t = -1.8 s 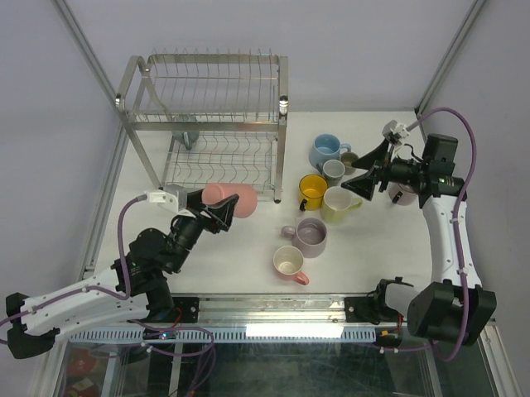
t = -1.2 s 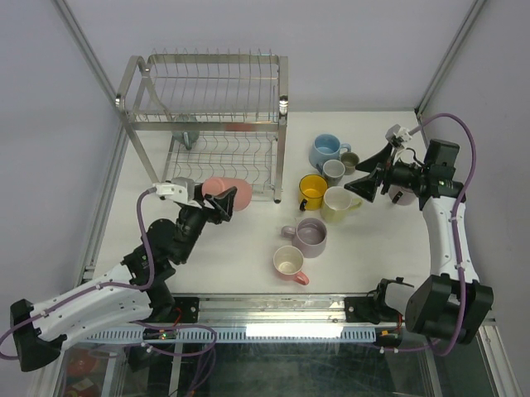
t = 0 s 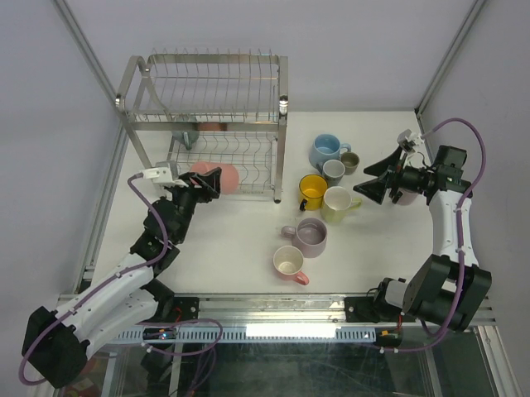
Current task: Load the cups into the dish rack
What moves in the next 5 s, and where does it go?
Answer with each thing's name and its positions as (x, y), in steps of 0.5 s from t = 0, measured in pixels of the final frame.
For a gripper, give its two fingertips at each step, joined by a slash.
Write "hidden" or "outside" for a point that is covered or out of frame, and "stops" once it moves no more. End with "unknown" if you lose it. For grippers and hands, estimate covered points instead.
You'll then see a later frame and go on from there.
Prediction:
pink mug: (214, 177) (209, 165) (205, 152) (213, 150) (226, 144) (222, 140) (218, 151) (216, 146) (218, 136) (212, 132) (211, 131)
robot's left gripper: (199, 169)/(217, 168) (194, 162)/(212, 157) (190, 148)/(208, 143) (201, 144)/(220, 141) (215, 137)/(235, 138) (212, 133)/(232, 133) (208, 146)/(227, 145) (204, 141)/(222, 136) (203, 130)/(219, 122) (196, 128)/(209, 115) (195, 126)/(208, 113)

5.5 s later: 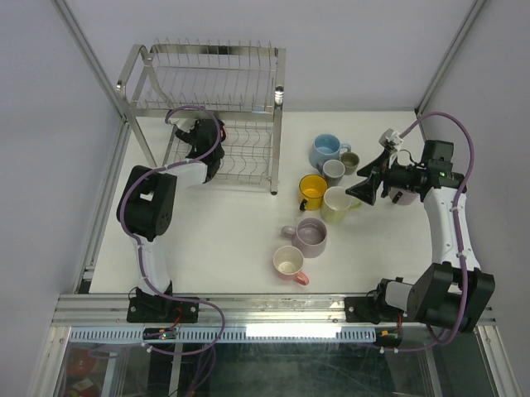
pink mug: (210, 131) (210, 131) (208, 135) (208, 136) (209, 137) (210, 135) (214, 129) (215, 122) (215, 122) stops
robot's left gripper: (195, 128)/(209, 115) (193, 130)/(210, 114) (193, 137)/(216, 124) (191, 142)/(217, 132) (202, 152)/(209, 150) (208, 148)/(211, 147) (211, 137)/(215, 136) (209, 128)/(214, 126) (209, 132)/(211, 132) (218, 135)/(219, 135) (220, 126)/(223, 126)

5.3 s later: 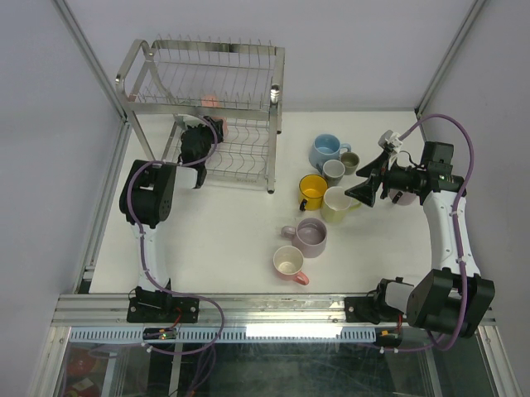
pink mug: (289, 264) (289, 264) (289, 264) (289, 264) (289, 264) (289, 264) (289, 264) (290, 263) (290, 261) (285, 250) (300, 215)
robot's left gripper: (217, 121)/(221, 120) (213, 119)/(221, 118) (211, 137)/(222, 137) (206, 162)/(218, 163) (195, 173)/(214, 180) (195, 172)/(214, 177) (177, 177)/(202, 178) (177, 182)/(202, 182) (178, 183)/(203, 183) (191, 186)/(211, 187) (207, 180)/(217, 187)
robot's right gripper: (345, 191)/(355, 173) (345, 191)/(355, 173) (345, 192)/(356, 173) (344, 195)/(355, 176) (337, 213)/(343, 184) (313, 233)/(303, 200) (293, 251)/(276, 228) (286, 258)/(274, 244) (280, 253)/(279, 251) (270, 239)/(269, 238) (296, 198)/(296, 196)

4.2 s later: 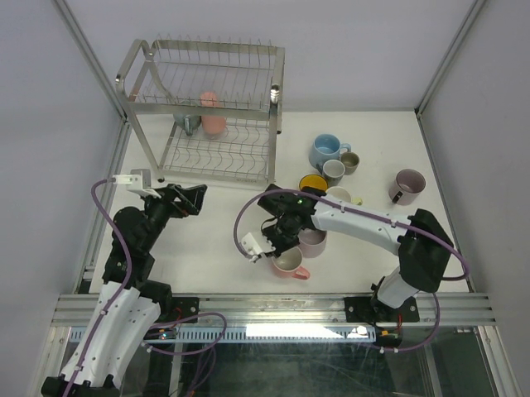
pink mug: (288, 261) (283, 243) (312, 197) (320, 182) (320, 184) (320, 190) (320, 192) (320, 191) (305, 199) (272, 196) (253, 192)
robot's left gripper: (181, 185)/(205, 185) (198, 184)/(215, 188) (220, 183)/(226, 189) (267, 202)/(266, 208) (307, 215)/(305, 214) (326, 212)/(323, 205) (332, 211)/(331, 206) (335, 208)/(335, 208) (320, 216)/(321, 215) (288, 213)/(288, 214) (258, 207)/(260, 208)
robot's right gripper: (277, 252)/(276, 250) (276, 228)/(275, 227) (315, 180)/(315, 178) (327, 166)/(327, 165) (327, 168)/(328, 166) (325, 177)/(325, 175) (325, 175)/(325, 173) (325, 175)/(325, 173) (323, 190)/(325, 168) stops

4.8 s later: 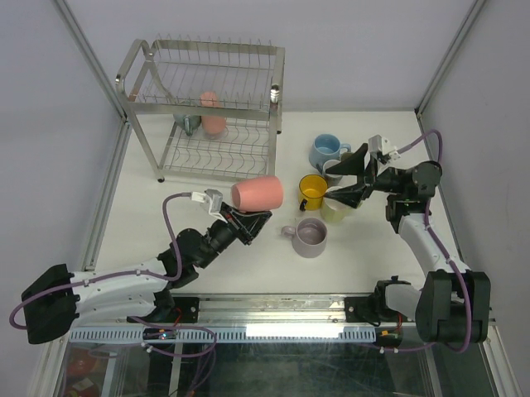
pink mug: (258, 195) (244, 184) (232, 173) (224, 158) (220, 140) (222, 135) (225, 131) (227, 134) (232, 135) stops
robot's left gripper: (268, 209)/(270, 210) (243, 198)/(246, 199) (236, 188)/(239, 189) (230, 172)/(232, 172) (233, 152)/(234, 151) (233, 144)/(234, 142) (232, 146)/(234, 145) (229, 151)/(232, 151) (229, 150)/(232, 150) (223, 148)/(233, 150) (222, 149)/(229, 150)

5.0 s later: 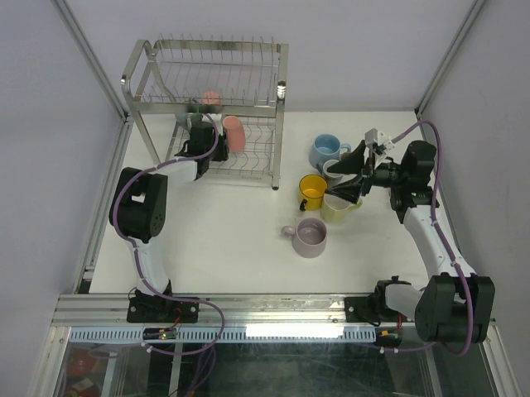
pink mug: (234, 134) (234, 130) (235, 126) (236, 123) stops
robot's left gripper: (222, 149)/(229, 149) (225, 137)/(229, 138) (227, 133)/(230, 133) (228, 131)/(231, 131) (229, 126)/(232, 127) (226, 122)/(232, 124) (219, 128)/(232, 130) (219, 136)/(226, 137) (235, 137)/(235, 137) (233, 127)/(234, 127) (229, 124)/(229, 124)

